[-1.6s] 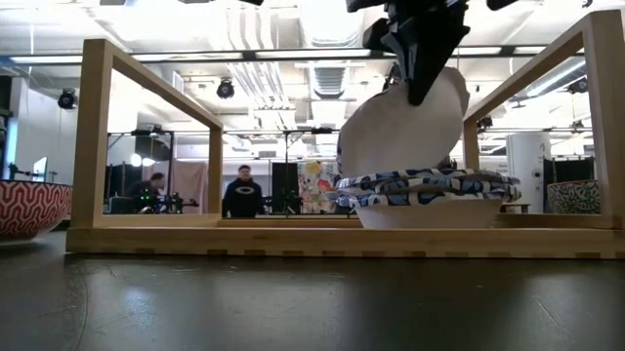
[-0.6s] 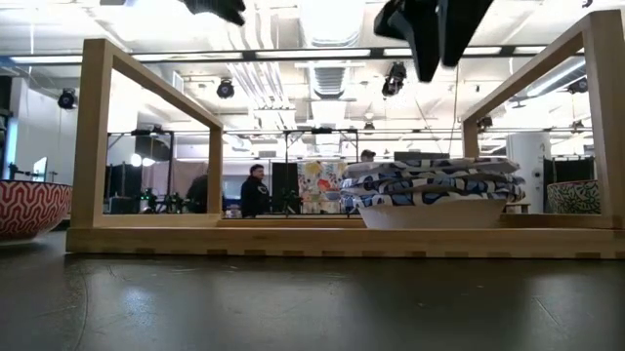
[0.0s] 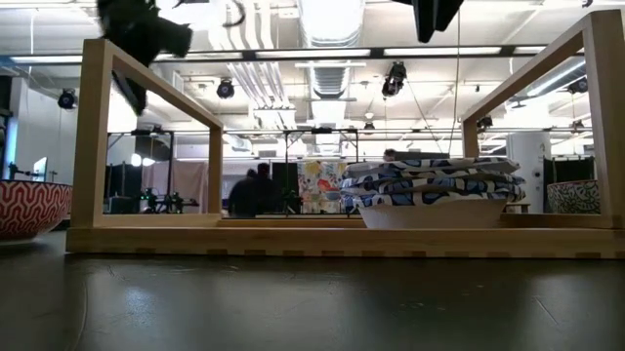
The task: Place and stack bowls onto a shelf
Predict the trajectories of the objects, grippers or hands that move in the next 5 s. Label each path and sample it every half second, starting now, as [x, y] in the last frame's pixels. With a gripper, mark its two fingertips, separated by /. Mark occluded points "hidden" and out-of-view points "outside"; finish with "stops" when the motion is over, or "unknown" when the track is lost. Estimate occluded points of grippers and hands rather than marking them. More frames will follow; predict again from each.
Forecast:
red patterned bowl: [19, 210] [19, 210] [19, 210] [36, 199] [78, 173] [119, 147] [166, 112] [217, 71] [235, 91] [245, 126] [255, 161]
left gripper: [138, 115]/[145, 107] [100, 149]/[107, 143] [63, 183]/[69, 179] [52, 193]/[58, 191] [79, 168]/[85, 166] [106, 143]/[112, 142] [146, 111]/[152, 109] [195, 74]/[201, 70] [215, 94]/[220, 91] [226, 129]/[232, 126] [238, 164]/[244, 161]
right gripper: [423, 43]/[441, 31] [415, 44]/[431, 33] [406, 44]/[420, 34] [401, 45]/[414, 35] stops

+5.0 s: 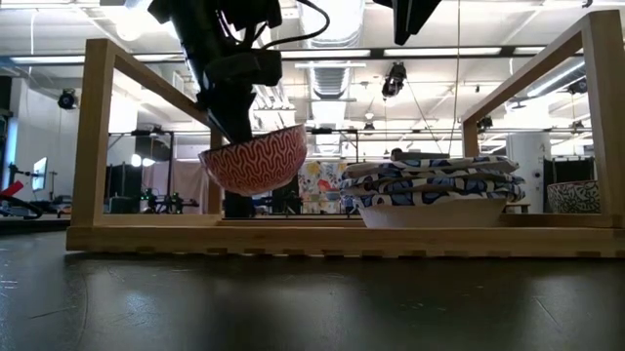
blue and white patterned dish: [432, 177] [423, 179] [415, 180] [408, 180] stops
red patterned bowl: [255, 161] [253, 148] [251, 134] [246, 127] [236, 151] [240, 181] [249, 196] [251, 204] stops
wooden shelf: [348, 175] [340, 175] [332, 175] [325, 175] stops
left gripper: [238, 164]/[244, 161] [239, 148]/[245, 145] [240, 132]/[246, 130] [239, 122]/[245, 119] [237, 144]/[243, 142] [246, 175]/[252, 172] [248, 192]/[256, 190] [242, 195]/[255, 192] [251, 137]/[262, 135] [264, 50]/[270, 47] [268, 15]/[272, 10]
right gripper: [399, 45]/[413, 35] [398, 45]/[412, 35] [397, 44]/[411, 34] [396, 44]/[410, 34] [396, 44]/[410, 34] [396, 44]/[410, 34] [396, 44]/[410, 34] [398, 44]/[412, 35] [420, 49]/[431, 39] [453, 57]/[460, 47] [537, 103]/[561, 92]

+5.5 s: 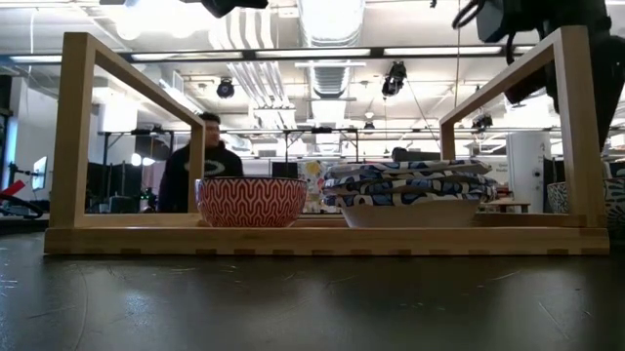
black and white bowl with red interior: [596, 203] [596, 203] [596, 203] [596, 203] [587, 192] [579, 181] [489, 105] [419, 35] [345, 10] [306, 11] [292, 9]
wooden shelf: [325, 175] [325, 175] [325, 175] [325, 175] [325, 175] [325, 175] [313, 175] stops
left gripper: [264, 9]/[268, 5] [250, 4]/[255, 1] [244, 10]/[249, 6] [242, 13]/[247, 8] [239, 18]/[244, 13] [235, 22]/[240, 18] [236, 25]/[241, 20] [257, 13]/[262, 9] outside outside outside
right gripper: [576, 149]/[600, 153] [582, 179]/[601, 185] [587, 193]/[604, 197] [595, 198]/[603, 200] [595, 185]/[603, 187] [595, 172]/[603, 174] [504, 99]/[510, 102] [437, 34]/[442, 36] [359, 4]/[364, 7] [307, 6]/[312, 9] [291, 5]/[296, 8]

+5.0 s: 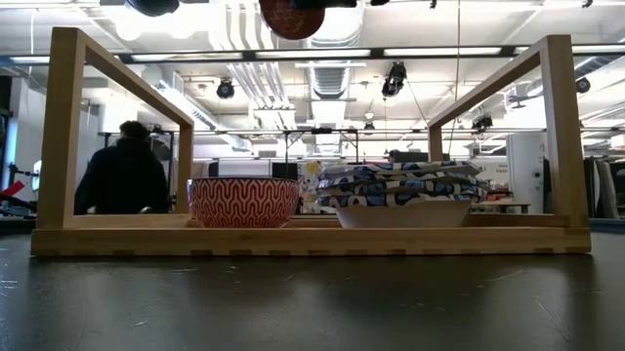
black and white bowl with red interior: [292, 9] [294, 14] [301, 22] [308, 32] [314, 62] [305, 89] [250, 128] [249, 162] [246, 170] [244, 177] [243, 181]
left gripper: outside [268, 10]/[276, 0] [278, 24]/[287, 12] [290, 41]/[301, 26] [299, 65]/[304, 60] [294, 84]/[300, 80] [238, 117]/[244, 114] [240, 154]/[246, 151] [246, 164]/[253, 161] [247, 170]/[256, 167] [240, 170]/[252, 167]
right gripper: [291, 5]/[296, 8] [291, 11]/[296, 13] [304, 22]/[310, 22] [320, 34]/[327, 30] [332, 23]/[344, 33] [337, 15]/[345, 31] [346, 24]/[353, 39] [349, 26]/[355, 41] [350, 28]/[357, 42] [359, 33]/[368, 47] [374, 40]/[384, 54]

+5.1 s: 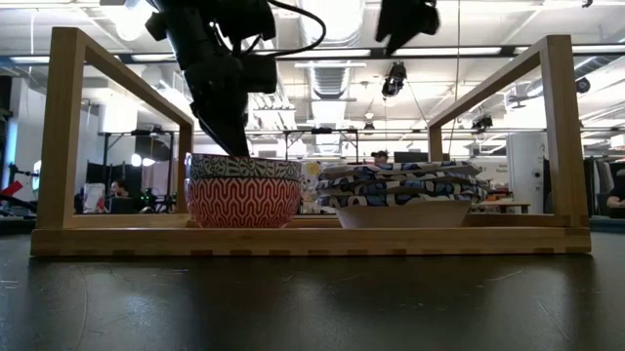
left gripper: [238, 170]/[251, 167] [256, 122]/[263, 125] [269, 104]/[274, 101] [280, 76]/[285, 72] [277, 48]/[283, 43] [268, 28]/[274, 22] [261, 19]/[267, 13] [255, 12]/[262, 5] outside outside outside
right gripper: [377, 41]/[387, 56] [412, 27]/[425, 49] outside outside outside outside outside outside outside outside outside

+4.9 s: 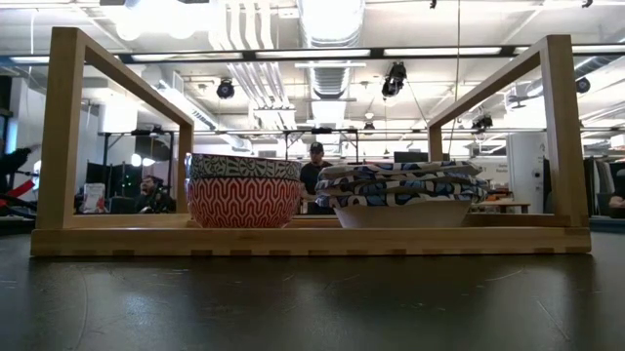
orange bowl: hidden hidden hidden [305, 1] [317, 5] [323, 8] [313, 9] [307, 8] [299, 12] [290, 23] [285, 31]

